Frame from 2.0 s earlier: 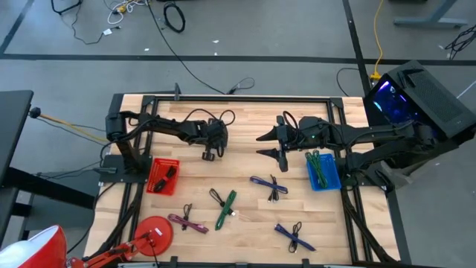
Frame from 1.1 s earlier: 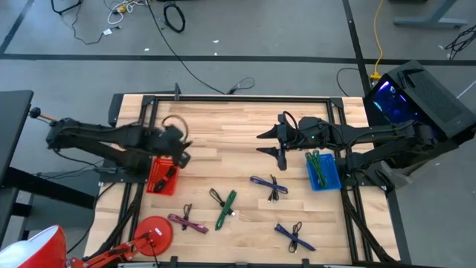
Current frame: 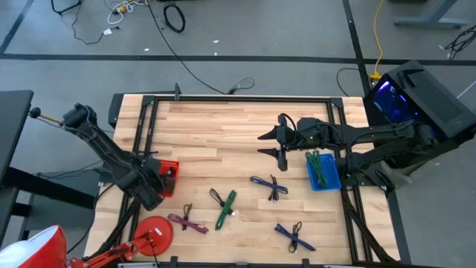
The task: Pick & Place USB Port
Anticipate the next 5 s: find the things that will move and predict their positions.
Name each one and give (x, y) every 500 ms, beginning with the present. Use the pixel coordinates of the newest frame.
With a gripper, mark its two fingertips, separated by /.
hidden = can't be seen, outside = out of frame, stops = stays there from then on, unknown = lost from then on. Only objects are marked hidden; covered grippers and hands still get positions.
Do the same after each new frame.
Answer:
navy blue coiled cable: (269, 185) (269, 185) (269, 185) (269, 185) (269, 185) (269, 185) (268, 184) (286, 168) (309, 152) (318, 156) (318, 161)
robot's left gripper: (164, 182)/(164, 182) (162, 174)/(170, 176) (197, 167)/(200, 176) (205, 172)/(208, 181) (207, 170)/(210, 179) stops
robot's right gripper: (258, 151)/(258, 139) (258, 151)/(258, 139) (271, 185)/(269, 175) (270, 192)/(272, 182) (270, 186)/(273, 177) (267, 187)/(270, 178) (267, 188)/(267, 187) (273, 169)/(274, 168) (312, 150)/(313, 150) (320, 156)/(321, 156) (319, 163)/(320, 163)

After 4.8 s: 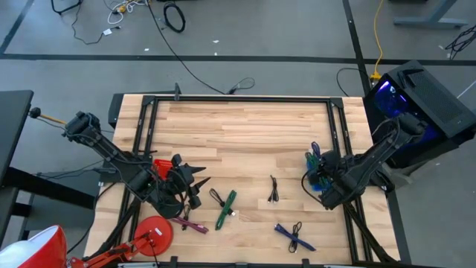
small black coiled cable: (274, 190) (274, 190) (274, 190) (274, 190) (274, 190) (274, 190) (274, 190) (274, 190) (272, 189) (264, 176) (252, 157)
robot's left gripper: (207, 169)/(211, 178) (207, 169)/(211, 178) (207, 169)/(211, 178) (207, 169)/(211, 178) (207, 169)/(211, 178) (207, 167)/(211, 175) (207, 167)/(212, 176) (207, 167)/(212, 176) (207, 167)/(211, 176) (208, 164)/(213, 173) (231, 152)/(234, 163)
robot's right gripper: (320, 160)/(320, 160) (319, 163)/(319, 163) (321, 167)/(322, 167) (318, 167)/(325, 165) (313, 164)/(320, 160) (279, 179)/(282, 171) (276, 187)/(280, 181) (273, 192)/(277, 186) (272, 192)/(275, 188) (274, 176)/(274, 176) (253, 157)/(253, 157)

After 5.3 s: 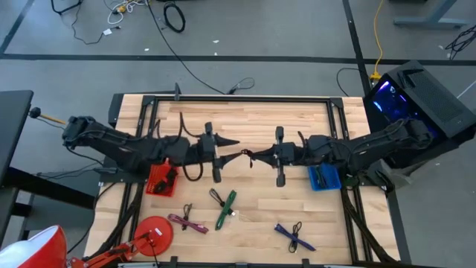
small black coiled cable: (251, 156) (251, 147) (249, 147) (248, 147) (225, 150) (192, 156) (171, 169) (171, 176) stops
robot's left gripper: (239, 143)/(241, 154) (247, 143)/(248, 153) (248, 139)/(249, 149) (251, 143)/(251, 144) (240, 140)/(241, 141) (196, 154)/(197, 155) (170, 169)/(171, 170) (162, 174)/(163, 174) (160, 176)/(161, 176) (159, 170)/(168, 174) (193, 194)/(195, 204)
robot's right gripper: (252, 156)/(252, 156) (251, 147)/(251, 147) (250, 148)/(250, 148) (250, 148)/(250, 148) (253, 154)/(253, 146) (258, 146)/(260, 136) stops

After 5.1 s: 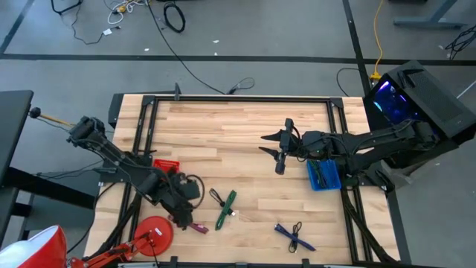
maroon coiled cable: (188, 223) (188, 223) (188, 223) (189, 223) (192, 223) hidden (242, 158) (262, 147) stops
robot's left gripper: (194, 199)/(196, 209) (187, 214)/(187, 223) (188, 220)/(187, 229) (187, 220)/(187, 228) (193, 225)/(193, 225) (216, 188)/(216, 188) (243, 154)/(243, 155) (261, 145)/(261, 145) (260, 145)/(260, 145) (256, 146)/(257, 149) (245, 146)/(246, 150)
robot's right gripper: (259, 147)/(261, 138) (259, 147)/(261, 138) (259, 147)/(261, 138) (259, 147)/(261, 138) (259, 147)/(261, 138) (259, 152)/(260, 143) (257, 161)/(256, 151) (257, 151)/(257, 140) (258, 147)/(258, 145) stops

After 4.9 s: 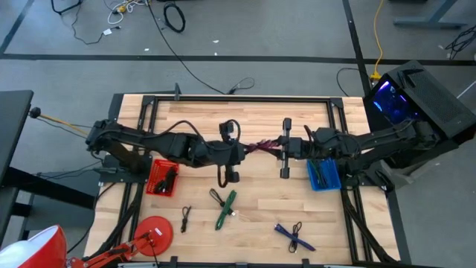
maroon coiled cable: (261, 147) (279, 148) (300, 149) (320, 151) (328, 154) (327, 159) (326, 165) hidden (327, 170) stops
robot's left gripper: (250, 147)/(250, 151) (234, 140)/(235, 143) (221, 139)/(222, 142) (221, 139)/(222, 142) (221, 142)/(222, 146) (221, 144)/(222, 147) (221, 145)/(222, 148) (221, 149)/(222, 152) (223, 180)/(224, 183) (229, 199)/(231, 204) (230, 194)/(235, 201)
robot's right gripper: (258, 147)/(258, 146) (275, 148)/(275, 148) (308, 151)/(309, 150) (325, 154)/(326, 154) (326, 162)/(327, 162) (327, 163)/(327, 163) (324, 165)/(328, 162) (311, 161)/(315, 157) (288, 159)/(289, 153) stops

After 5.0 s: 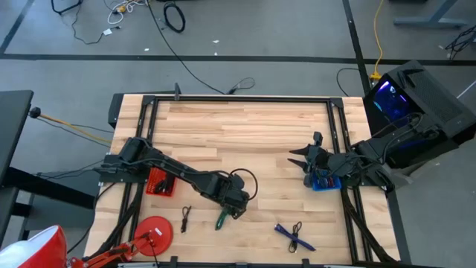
green coiled cable: (225, 210) (225, 210) (224, 209) (228, 208) (234, 206) hidden hidden (301, 147) (301, 148) (301, 150) (313, 144)
robot's left gripper: (230, 194)/(235, 201) (227, 200)/(232, 206) (228, 201)/(232, 207) (234, 204)/(235, 205) (246, 186)/(246, 187) (272, 159)/(272, 160) (293, 151)/(293, 152) (297, 148)/(297, 150) (302, 154)/(302, 156) (295, 149)/(294, 154) (260, 133)/(261, 142)
robot's right gripper: (288, 159)/(289, 152) (288, 159)/(289, 152) (288, 159)/(289, 152) (288, 159)/(290, 152) (288, 159)/(289, 153) (283, 160)/(284, 153) (284, 156)/(285, 149) (288, 154)/(289, 146) (284, 154)/(285, 146) (285, 144)/(285, 143) (304, 145)/(304, 145)

